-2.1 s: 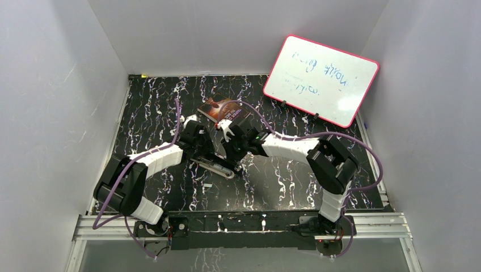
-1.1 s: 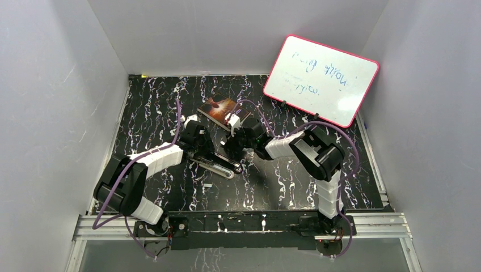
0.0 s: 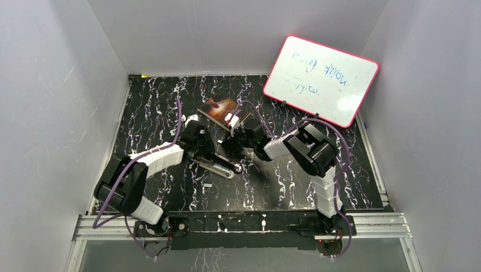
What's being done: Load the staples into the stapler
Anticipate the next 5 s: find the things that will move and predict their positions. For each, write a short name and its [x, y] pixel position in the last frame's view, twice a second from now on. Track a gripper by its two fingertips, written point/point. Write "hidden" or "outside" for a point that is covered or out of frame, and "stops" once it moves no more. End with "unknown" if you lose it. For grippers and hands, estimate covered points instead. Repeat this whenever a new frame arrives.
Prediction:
right gripper: [221, 144]/[223, 141] [223, 148]/[225, 145] [226, 153]/[228, 151] [228, 159]/[231, 157] [228, 160]/[231, 157] [228, 160]/[231, 158] stops

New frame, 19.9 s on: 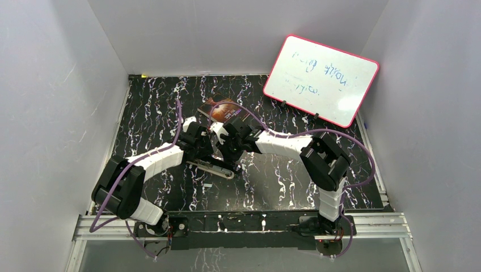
right gripper: [225, 163]/[228, 162] [225, 162]/[228, 161] [224, 160]/[227, 159] [222, 158]/[225, 157] [219, 158]/[222, 156] [219, 158]/[222, 156] [222, 159]/[223, 155] [228, 162]/[226, 152] [233, 164]/[232, 152] [221, 185]/[222, 176] [216, 189]/[216, 180]

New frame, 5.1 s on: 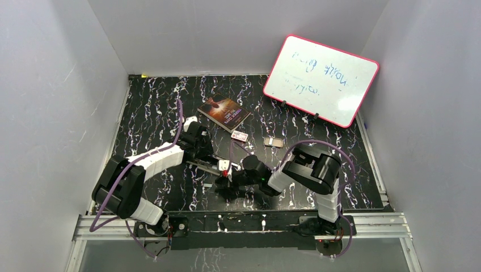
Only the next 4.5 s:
silver staple strip: [208, 185] [208, 185] [208, 185] [207, 185] [208, 180] [214, 168] [219, 156] stops
right gripper: [215, 189]/[216, 180] [211, 189]/[212, 180] [209, 188]/[210, 181] [209, 186]/[209, 183] [210, 183]/[210, 179] [216, 171]/[216, 167] [222, 158]/[222, 155] stops

